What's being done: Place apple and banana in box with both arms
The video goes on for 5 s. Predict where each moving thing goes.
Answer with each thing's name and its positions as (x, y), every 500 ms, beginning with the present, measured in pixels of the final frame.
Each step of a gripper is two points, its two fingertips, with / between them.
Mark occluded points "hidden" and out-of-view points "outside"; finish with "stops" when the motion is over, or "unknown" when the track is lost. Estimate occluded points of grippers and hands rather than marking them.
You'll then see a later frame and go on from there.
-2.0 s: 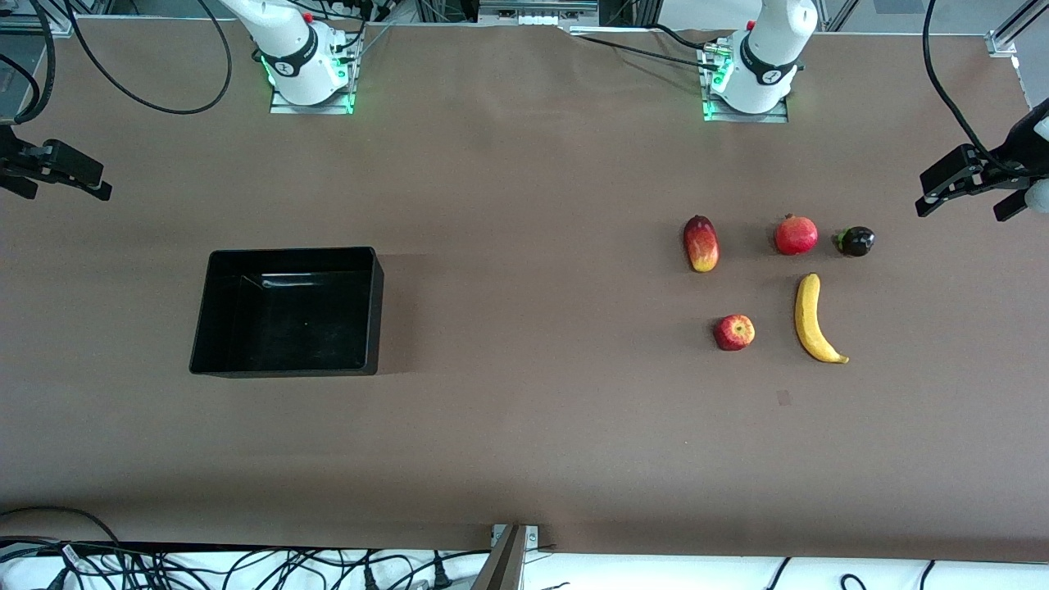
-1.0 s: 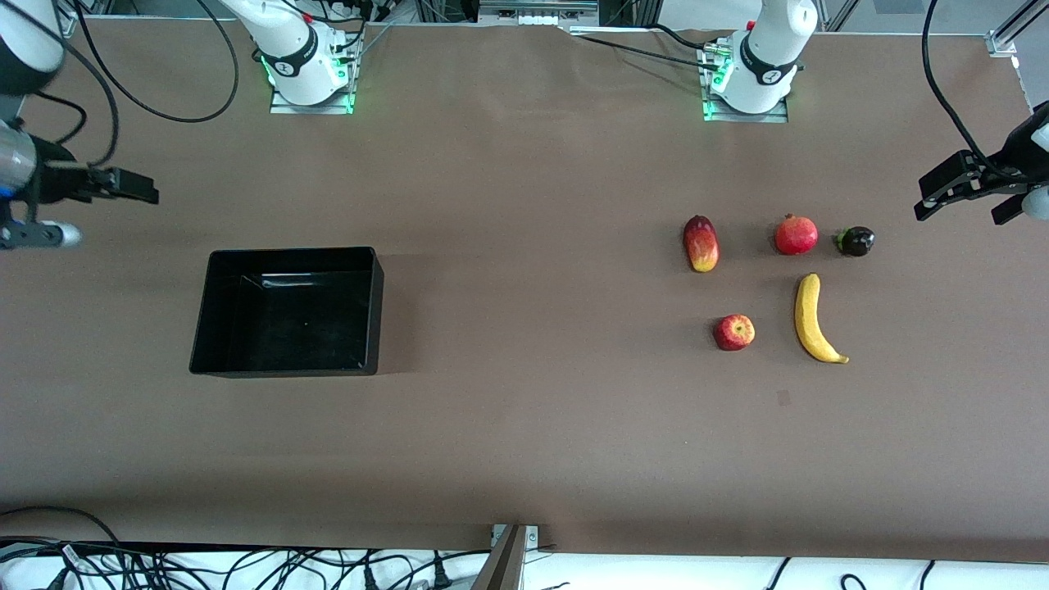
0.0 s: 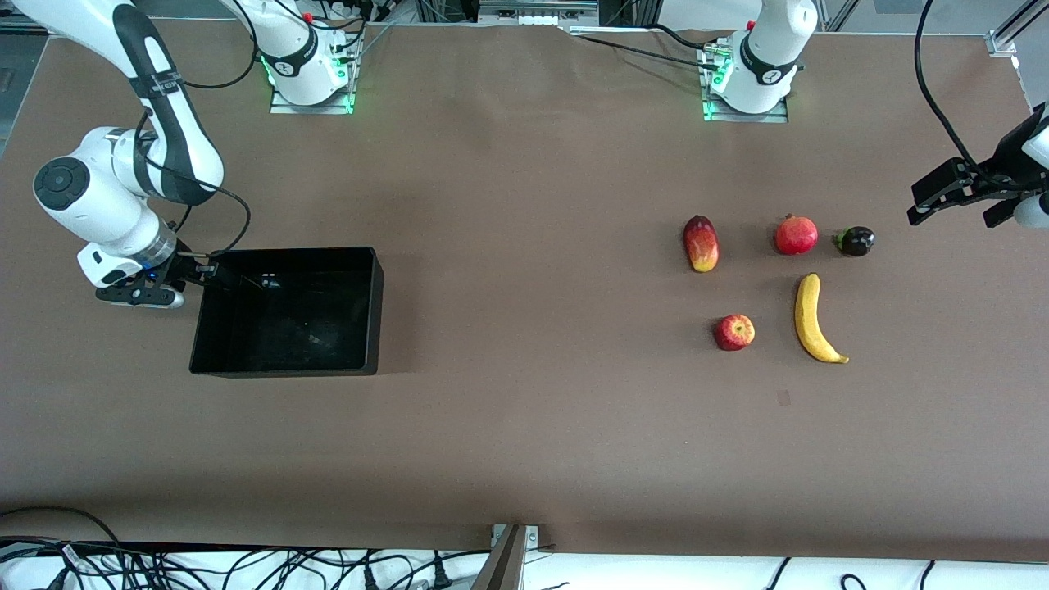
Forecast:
black box: (288, 311) (288, 311) (286, 316) (295, 319) (375, 307) (523, 276) (592, 278) (608, 286) (606, 295) stops
robot's right gripper: (182, 288)/(226, 292) (198, 295)/(234, 299) (219, 298)/(222, 298) (224, 299)/(226, 299) (271, 292)/(273, 292) (443, 255)/(445, 255) (508, 261)/(510, 261) (524, 269)/(526, 269) (524, 275)/(526, 275) (526, 277)/(538, 277) (493, 283)/(540, 285)

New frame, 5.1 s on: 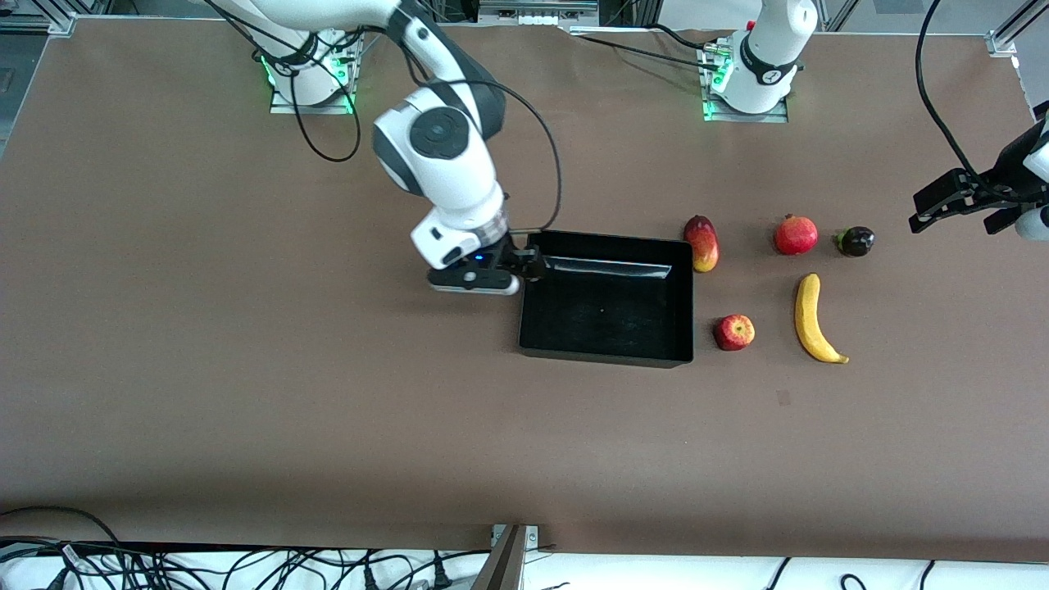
robot's left gripper: (913, 227)/(983, 228) (887, 288)/(951, 289) (844, 350)/(899, 348) (830, 371)/(883, 366) (794, 379)/(842, 372) (764, 374)/(808, 366) (716, 350)/(758, 340) (717, 347)/(758, 337) (715, 342)/(755, 333) stops
robot's right gripper: (476, 283)/(526, 287) (333, 280)/(390, 288) (178, 237)/(240, 245) (98, 208)/(163, 210) (84, 216)/(149, 216) (53, 186)/(122, 187) (49, 185)/(117, 186) (40, 178)/(108, 180) (49, 180)/(117, 181) stops

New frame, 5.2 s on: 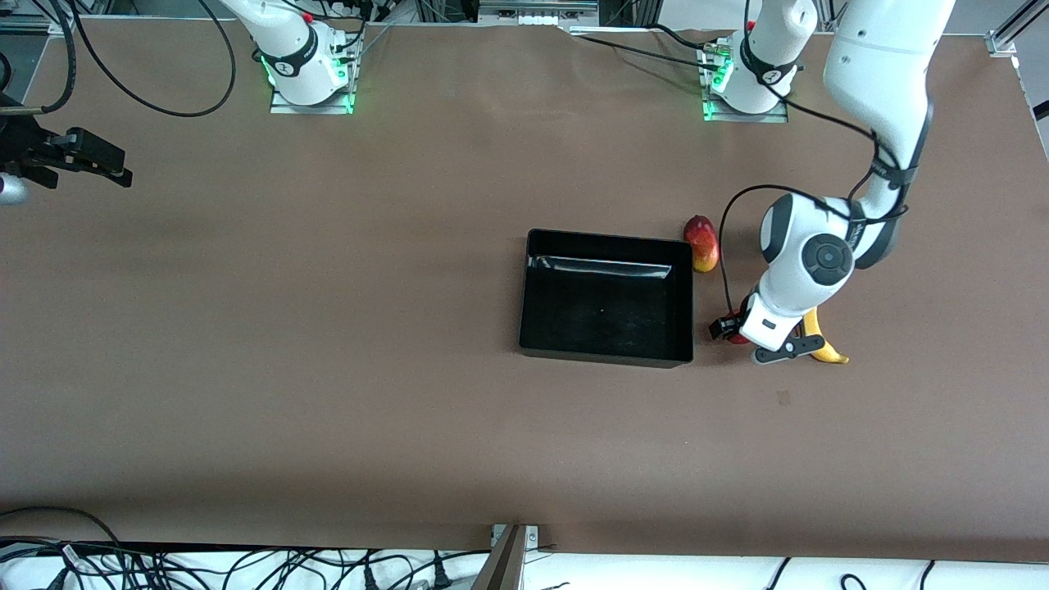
robot's left gripper: (723, 337)/(752, 329) (729, 316)/(761, 308) (643, 287)/(675, 279) (609, 279)/(640, 271) (581, 276)/(610, 268) (568, 273)/(597, 267) (568, 277)/(596, 271) (568, 279)/(596, 273) (561, 283)/(599, 275) (562, 291)/(603, 281) (581, 294)/(625, 280)

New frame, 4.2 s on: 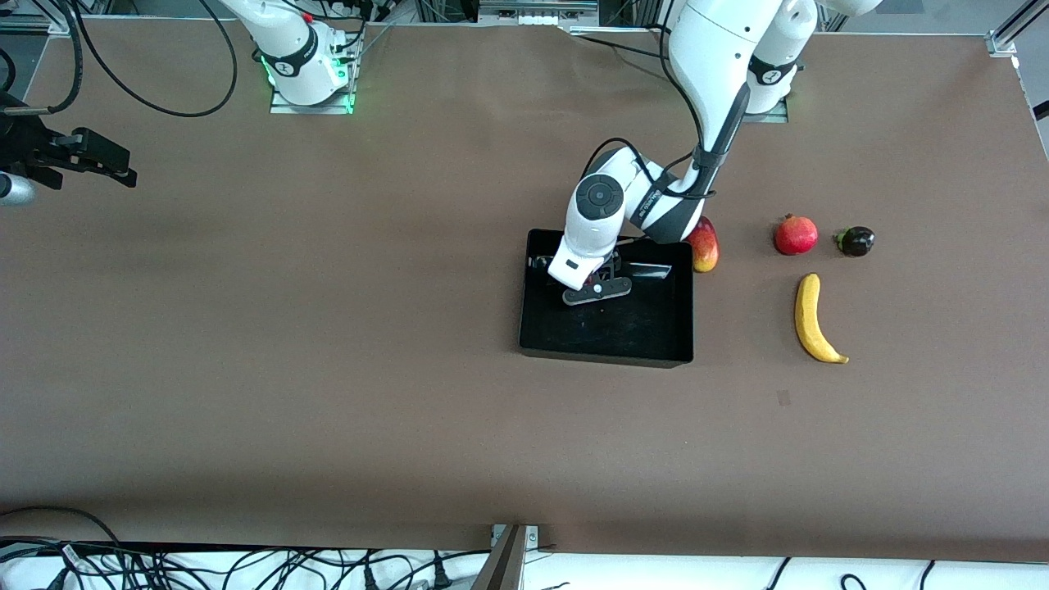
yellow banana: (813, 323) (813, 323) (813, 323) (813, 323) (813, 323) (813, 323) (813, 323) (813, 322) (813, 319) (792, 311) (749, 296)
robot's left gripper: (559, 285)/(599, 277) (564, 291)/(605, 280) (606, 302)/(652, 287) (714, 327)/(762, 313) (807, 337)/(854, 331) (790, 342)/(834, 339) (798, 338)/(839, 335) (788, 337)/(829, 334) (794, 320)/(814, 318) (794, 317)/(809, 316) (761, 298)/(777, 295)

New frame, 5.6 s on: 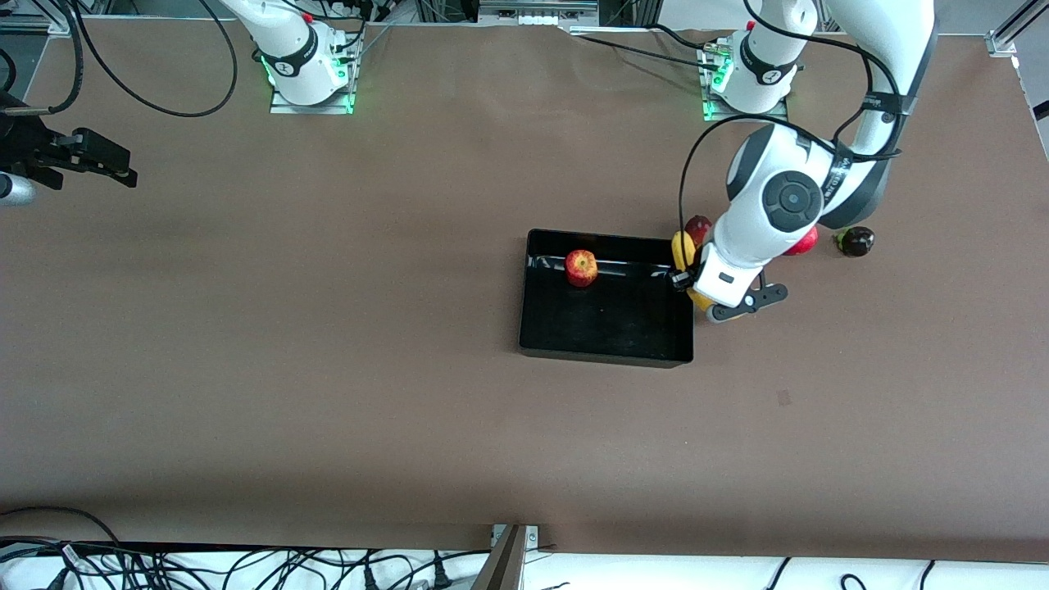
yellow banana: (693, 280) (649, 290) (634, 297) (628, 300) (623, 302) (623, 307) (624, 311) (626, 312) (626, 315) (629, 322) (629, 325)
robot's left gripper: (682, 287)/(698, 282) (636, 297)/(652, 291) (623, 306)/(638, 299) (614, 306)/(629, 299) (609, 310)/(624, 303) (609, 315)/(623, 308) (610, 318)/(623, 311) (611, 319)/(624, 312) (612, 319)/(625, 312) (617, 331)/(634, 322) (624, 328)/(663, 306)

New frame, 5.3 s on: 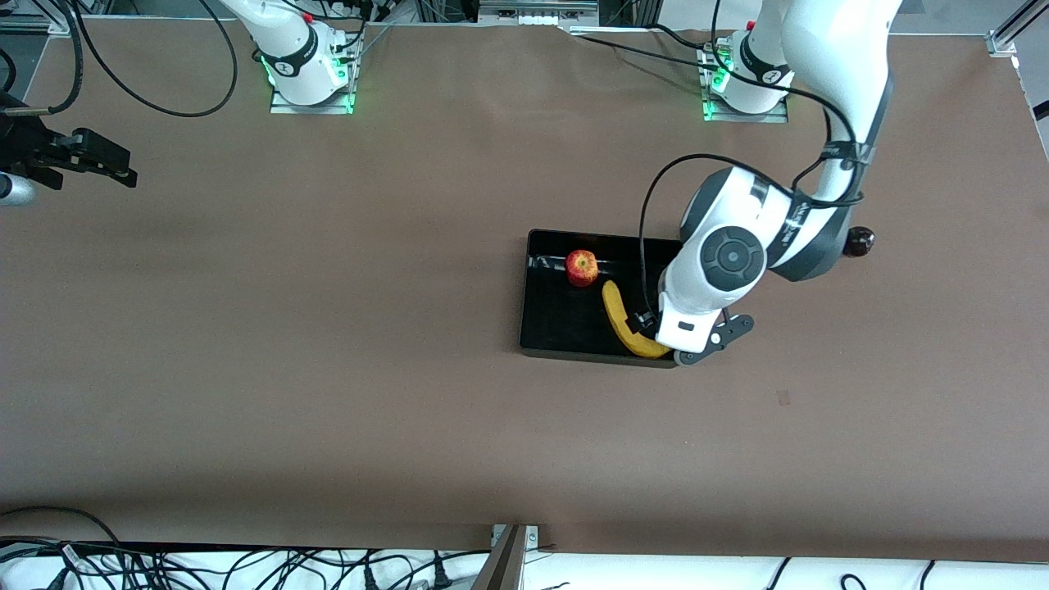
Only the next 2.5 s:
robot's left gripper: (640, 322)/(681, 298) (713, 303)/(764, 287) (834, 266)/(893, 258) (910, 232)/(977, 231) (922, 225)/(990, 224) (937, 217)/(1008, 218)

